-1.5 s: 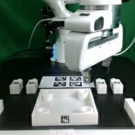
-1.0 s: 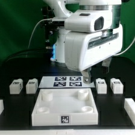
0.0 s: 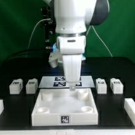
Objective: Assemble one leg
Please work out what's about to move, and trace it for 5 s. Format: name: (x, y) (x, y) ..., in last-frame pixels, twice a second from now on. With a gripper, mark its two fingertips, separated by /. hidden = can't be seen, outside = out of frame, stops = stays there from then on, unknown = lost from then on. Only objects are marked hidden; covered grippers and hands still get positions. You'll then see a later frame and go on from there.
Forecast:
white square tabletop: (65, 107) (65, 107) (65, 107) (64, 106) (62, 106) (79, 110) (99, 115) (101, 115) stops
gripper: (74, 89)/(73, 80) (67, 97)/(67, 88) (68, 96)/(68, 91) (68, 94)/(68, 93) (67, 94)/(68, 93) (80, 96)/(80, 95) (97, 102)/(96, 101) (99, 102)/(99, 101) (100, 106)/(98, 99) (100, 108)/(97, 97) (100, 107)/(98, 97)

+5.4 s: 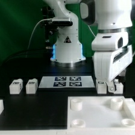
white table leg with tags: (117, 86) (117, 86) (117, 86) (117, 86) (117, 86) (117, 86) (117, 86) (117, 86) (117, 86) (119, 86) (118, 80)
gripper: (112, 92)/(117, 84) (112, 89)/(128, 83) (116, 88)/outside (116, 87)/outside (116, 87)/outside (112, 84)/(131, 81) (114, 83)/(133, 79) (115, 84)/(134, 81) (113, 86)/(131, 83) (115, 87)/(128, 85) (117, 86)/(125, 85)

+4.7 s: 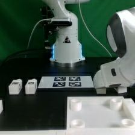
white table leg with tags: (119, 85) (118, 77) (116, 68) (115, 62) (109, 65) (100, 70) (112, 80) (133, 90) (130, 95) (129, 101) (129, 106)
gripper: (117, 86)/(126, 85) (117, 86)/(125, 85) (117, 82)/(126, 80) (111, 60)/(121, 58) (107, 64)/(118, 62) (92, 58)/(104, 58) (93, 67)/(105, 66) (130, 81)/outside (127, 84)/outside (123, 92)/(134, 89) (122, 95)/(134, 92)

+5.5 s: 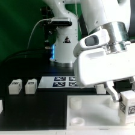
gripper: (121, 101)/(133, 98) (119, 103)/(134, 99) (114, 104)/outside (114, 104)/outside (118, 104)/outside (117, 104)/outside (120, 104)/outside (123, 103)/outside (122, 101)/outside (127, 99)/outside (128, 99)/outside

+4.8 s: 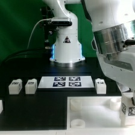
white table leg with tags: (129, 111) (129, 111) (129, 111) (128, 111) (126, 111) (129, 111) (129, 112) (129, 112) (131, 111) stops
gripper: (130, 100)/outside (120, 98)/outside (117, 102)/outside (115, 107)/outside (120, 104)/(134, 105) (127, 101)/(132, 107) (124, 98)/outside (114, 101)/outside (119, 105)/outside (125, 103)/outside (128, 101)/outside

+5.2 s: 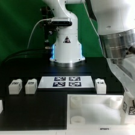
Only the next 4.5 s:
white square tabletop: (100, 113) (100, 114) (100, 115) (100, 115) (100, 115) (101, 114) (100, 112) (99, 114) stops
white table leg with tags: (130, 110) (128, 111) (128, 112) (128, 112) (128, 112) (128, 112) (129, 112) (128, 112) stops
gripper: (132, 100)/outside (128, 100)/outside (116, 102)/outside (116, 109)/outside (123, 107)/outside (125, 105)/(133, 110) (129, 104)/(129, 111) (127, 102)/(127, 113) (130, 97)/(130, 111) (132, 87)/(134, 100)

